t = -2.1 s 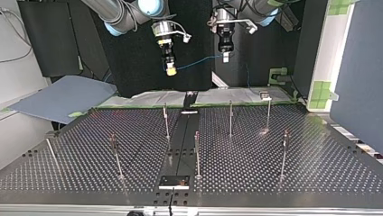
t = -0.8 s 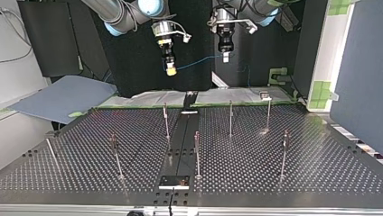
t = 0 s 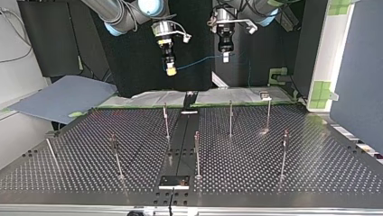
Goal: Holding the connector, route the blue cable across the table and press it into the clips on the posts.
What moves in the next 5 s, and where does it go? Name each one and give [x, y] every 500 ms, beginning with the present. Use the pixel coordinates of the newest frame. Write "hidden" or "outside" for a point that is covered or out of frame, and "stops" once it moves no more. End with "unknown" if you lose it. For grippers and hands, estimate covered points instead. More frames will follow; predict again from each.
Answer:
blue cable: [219, 59] [219, 59] [219, 59] [219, 59] [220, 59] [223, 58] [223, 54] [223, 53] [226, 57] [230, 66] [237, 74]
robot's left gripper: [226, 61] [226, 61] [226, 61] [226, 61] [226, 61] [226, 61] [226, 56] [226, 52] [222, 56] [232, 67] [249, 75]
robot's right gripper: [172, 71] [172, 71] [172, 71] [172, 71] [172, 71] [177, 64] [178, 63] [178, 63] [180, 68] [186, 83] [193, 96]

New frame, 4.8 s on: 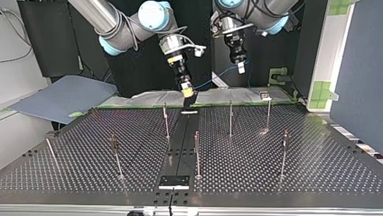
blue cable: [233, 70] [242, 79] [251, 87] [260, 96] [265, 104] [271, 115] [274, 124] [276, 128] [276, 132] stops
robot's left gripper: [242, 72] [257, 80] [277, 97] [295, 110] [301, 119] [310, 131] [311, 139] [315, 146] [316, 156] stops
robot's right gripper: [189, 92] [200, 99] [208, 104] [214, 109] [224, 114] [229, 128] [233, 138] [232, 138] [228, 143] [224, 145] [222, 143]

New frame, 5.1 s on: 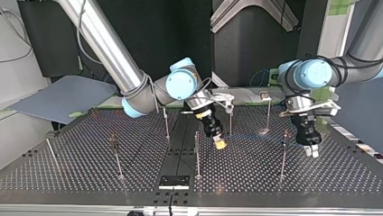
blue cable: [274, 133] [271, 132] [267, 132] [264, 131] [263, 131] [264, 130] [264, 130] [264, 129] [264, 129] [262, 130] [260, 131]
robot's left gripper: [314, 156] [307, 146] [298, 134] [287, 120] [283, 112] [293, 116] [305, 117] [308, 111] [292, 94] [279, 97] [267, 109]
robot's right gripper: [221, 141] [216, 133] [208, 130] [203, 131] [203, 131] [202, 131] [201, 131] [200, 132] [200, 132] [197, 133] [194, 134]

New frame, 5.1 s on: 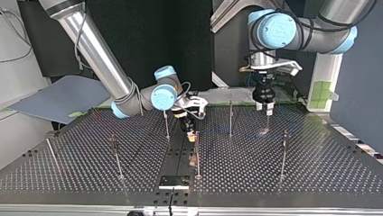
blue cable: [260, 131] [260, 131] [260, 131] [259, 131] [259, 131] [259, 131] [259, 131] [259, 130] [259, 129] [259, 123] [259, 115]
robot's left gripper: [265, 112] [254, 109] [240, 113] [239, 118] [249, 128] [255, 137] [256, 143] [257, 142] [257, 140] [258, 129] [257, 118]
robot's right gripper: [194, 134] [193, 135] [193, 135] [191, 136] [190, 136] [190, 136] [190, 136] [190, 136] [190, 136] [191, 129] [195, 123]

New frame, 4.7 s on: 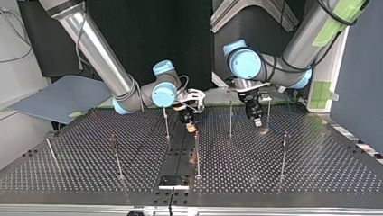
blue cable: [260, 121] [259, 112] [257, 106] [256, 109] [256, 112] [256, 112] [256, 113] [255, 114] [254, 115] stops
robot's left gripper: [259, 125] [252, 111] [247, 95] [242, 99] [244, 107] [246, 106] [245, 107] [245, 112] [247, 116] stops
robot's right gripper: [192, 125] [197, 119] [198, 116] [195, 119] [192, 122] [190, 122] [190, 123] [189, 125] [189, 126] [183, 129] [179, 131]

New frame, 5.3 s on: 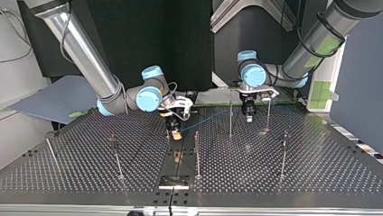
blue cable: [251, 116] [253, 116] [252, 116] [249, 119] [248, 119] [248, 119] [248, 119] [248, 120] [247, 120] [246, 121] [245, 123]
robot's left gripper: [250, 121] [253, 115] [245, 104] [239, 102] [223, 97] [215, 102] [218, 110] [218, 111] [216, 111] [215, 113] [215, 119]
robot's right gripper: [178, 132] [182, 131] [187, 129] [188, 125] [188, 124] [188, 123] [186, 122] [186, 123] [185, 123] [184, 125] [181, 131]

